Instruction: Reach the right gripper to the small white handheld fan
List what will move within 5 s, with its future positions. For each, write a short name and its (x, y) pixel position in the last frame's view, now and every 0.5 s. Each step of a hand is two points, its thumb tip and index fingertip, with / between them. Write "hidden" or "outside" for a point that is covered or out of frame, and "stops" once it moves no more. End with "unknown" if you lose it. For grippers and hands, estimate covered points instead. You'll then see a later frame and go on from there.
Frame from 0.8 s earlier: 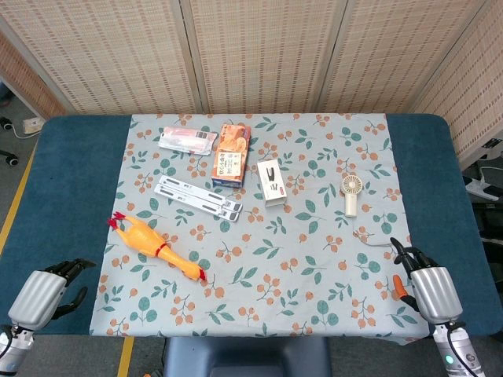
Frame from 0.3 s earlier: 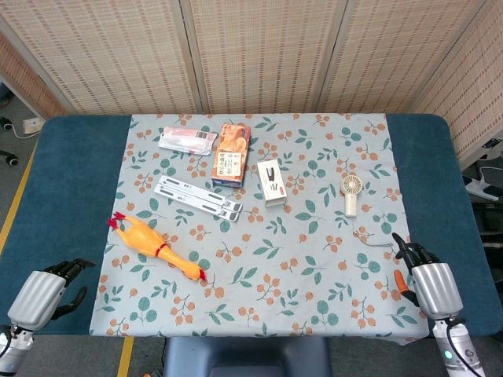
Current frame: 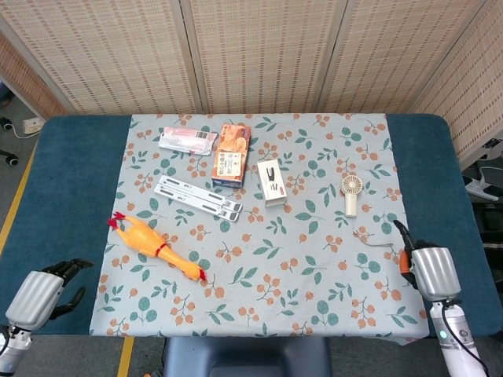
right robot hand: (403, 252)/(395, 221) (385, 235)/(377, 208) (372, 224)/(364, 199) (368, 219)/(361, 195) (365, 216)/(359, 193) (365, 217)/(359, 195) (363, 218)/(357, 196) stops

